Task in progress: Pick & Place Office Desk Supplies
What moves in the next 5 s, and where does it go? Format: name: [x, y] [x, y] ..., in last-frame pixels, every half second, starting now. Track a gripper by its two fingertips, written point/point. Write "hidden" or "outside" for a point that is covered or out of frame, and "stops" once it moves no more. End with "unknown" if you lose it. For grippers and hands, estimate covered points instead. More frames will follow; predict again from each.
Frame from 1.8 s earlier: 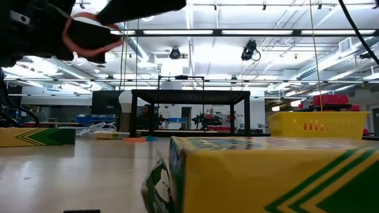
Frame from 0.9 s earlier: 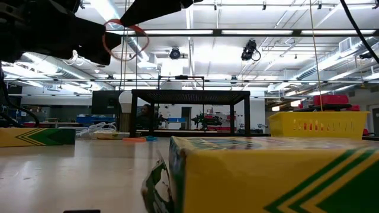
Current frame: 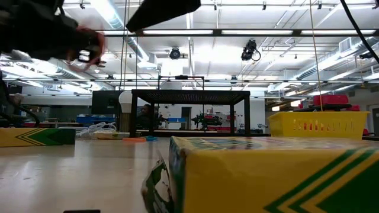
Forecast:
robot's left gripper: [91, 40]/[90, 40] outside outside outside outside outside outside outside outside outside outside
robot's right gripper: [131, 29]/[130, 29] [150, 43]/[144, 44] [152, 45]/[146, 46] [157, 48]/[150, 49] [157, 48]/[150, 49] [157, 48]/[150, 49] [157, 48]/[150, 49] [160, 51]/[154, 52] [164, 53]/[157, 55] [183, 63]/[175, 65] [198, 71]/[190, 73]

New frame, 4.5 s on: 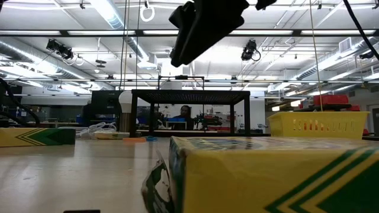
orange rubber band: hidden hidden hidden hidden hidden [47, 145] [93, 143] [98, 143] stops
black plastic basket: hidden hidden hidden [6, 125] [25, 126] [56, 128] [94, 127] stops
robot's left gripper: outside outside outside outside [22, 131]/[22, 131] [107, 122]/[107, 122] [166, 104]/[166, 104] [173, 98]/[173, 98] [147, 113]/[146, 116] [131, 123]/[129, 125] [133, 131]/[129, 134]
robot's right gripper: [183, 63]/[175, 65] [198, 71]/[190, 73] [205, 75]/[197, 76] [206, 76]/[198, 77] [203, 79]/[198, 78] [207, 81]/[201, 79] [207, 81]/[202, 79] [214, 83]/[209, 80] [169, 58]/[163, 59] [216, 13]/[212, 17] [234, 27]/[230, 29]

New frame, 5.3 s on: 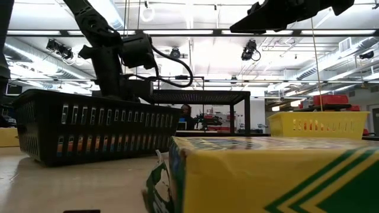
orange rubber band: [98, 143] [98, 143] [98, 143] [98, 143] [98, 143] [98, 143] [98, 143] [98, 143] [98, 143] [98, 143] [88, 139]
orange rubber band: hidden hidden hidden hidden hidden hidden hidden [117, 82] [106, 95] [94, 122] [81, 137]
black plastic basket: [97, 127] [97, 127] [97, 127] [97, 127] [97, 127] [97, 127] [97, 127] [97, 127] [97, 127] [97, 127] [90, 122]
robot's left gripper: [129, 142]/[125, 146] [125, 143]/[125, 143] [128, 124]/[128, 124] [132, 113]/[132, 113] [121, 132]/[114, 133] [117, 146]/[110, 147] [119, 131]/[119, 131] [117, 90]/[117, 90] [90, 87]/[90, 87] [90, 92]/[65, 83] [16, 103]/outside

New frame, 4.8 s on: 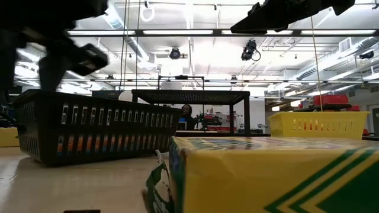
orange rubber band: [98, 143] [74, 134] [71, 143] stops
orange rubber band: [90, 141] [67, 131] [65, 141] stops
black plastic basket: [97, 127] [80, 116] [77, 127] stops
blue rubber band: hidden hidden hidden hidden hidden hidden hidden [86, 65] [101, 115] [107, 114] [102, 115]
robot's left gripper: [49, 99]/[12, 88] [10, 109]/outside outside outside outside outside outside [102, 73]/[102, 73] [97, 105]/[97, 105] [108, 101]/[91, 98] [104, 101]/[80, 97]

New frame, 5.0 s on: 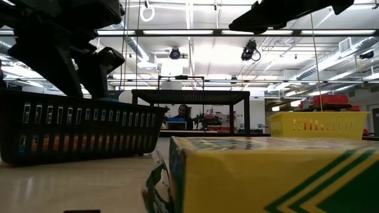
orange rubber band: [71, 143] [71, 143] [72, 140] [69, 141] [70, 142] [87, 144] [103, 147] [113, 148] stops
orange rubber band: [65, 141] [65, 141] [67, 138] [64, 139] [65, 140] [83, 142] [98, 144] [108, 145] stops
black plastic basket: [77, 127] [77, 127] [75, 125] [74, 126] [76, 127] [94, 128] [108, 128] [117, 127] stops
robot's left gripper: [104, 101]/[80, 97] [107, 100]/[89, 102] [99, 106]/[92, 108] [106, 98]/[105, 98] [79, 117]/[79, 117] [86, 108]/[86, 108] [140, 120]/[140, 120] [166, 118]/[166, 118] [152, 130]/[150, 133] [148, 142]/[146, 146] [148, 142]/[148, 142]
robot's right gripper: [233, 24]/[229, 27] [233, 24]/[229, 27] [233, 24]/[229, 27] [233, 24]/[229, 27] [234, 27]/[230, 29] [235, 30]/[232, 32] [238, 35]/[234, 37] [241, 40]/[237, 42] [243, 49]/[239, 50] stops

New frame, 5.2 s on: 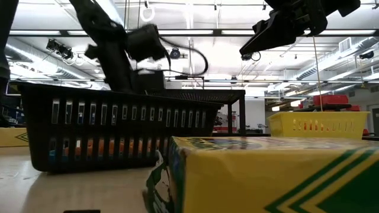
blue rubber band: hidden hidden [138, 91] [119, 78] [109, 102] [100, 126] [92, 146] stops
robot's left gripper: [147, 137]/[147, 137] [148, 105]/[148, 105] [135, 70]/[135, 70] [102, 42]/[102, 42] [88, 63]/[88, 63] [118, 77]/[106, 72] [167, 36]/[155, 31] outside [122, 34]/[112, 29] [106, 59]/[97, 54] [106, 63]/[98, 59]
robot's right gripper: [244, 51]/[240, 52] [243, 50]/[239, 51] [242, 48]/[238, 49] [240, 45]/[237, 47] [240, 45]/[237, 47] [240, 45]/[237, 47] [238, 65]/[235, 66] [233, 71]/[231, 72] [237, 68]/[233, 69] [266, 71]/[260, 74] [307, 66]/[287, 77]

